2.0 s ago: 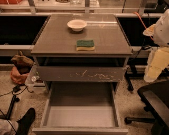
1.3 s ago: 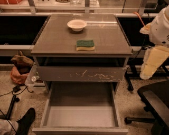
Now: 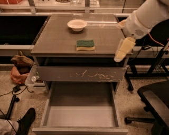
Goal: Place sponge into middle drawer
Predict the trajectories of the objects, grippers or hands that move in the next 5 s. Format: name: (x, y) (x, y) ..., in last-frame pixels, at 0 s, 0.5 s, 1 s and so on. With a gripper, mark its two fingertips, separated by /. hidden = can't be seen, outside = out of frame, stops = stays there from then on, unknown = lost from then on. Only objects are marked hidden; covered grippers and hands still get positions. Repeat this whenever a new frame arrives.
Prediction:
green and yellow sponge: (85, 45) (85, 45) (85, 45) (85, 45) (85, 45) (85, 45) (85, 45) (85, 45) (85, 46) (92, 36) (95, 44)
robot gripper: (117, 60)/(116, 26) (105, 53)/(104, 21) (95, 49)/(95, 20) (89, 48)/(88, 21) (87, 50)/(85, 25) (87, 52)/(85, 29) (88, 54)/(85, 31) (85, 52)/(83, 37) (84, 50)/(82, 40) (90, 41)/(89, 28) (93, 49)/(93, 36)

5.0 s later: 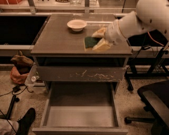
green and yellow sponge: (95, 44) (93, 53) (91, 57) (85, 72) (83, 78) (79, 82) (73, 89) (71, 92) (69, 101) (67, 107) (67, 110)
robot gripper: (93, 49)/(93, 36) (92, 58)/(91, 45) (90, 63)/(89, 49) (84, 78)/(83, 64) (81, 84)/(80, 71) (78, 87)/(77, 75) (72, 94)/(71, 83) (70, 97)/(70, 86) (68, 105)/(68, 94) (66, 111)/(66, 101) (65, 115)/(66, 105)

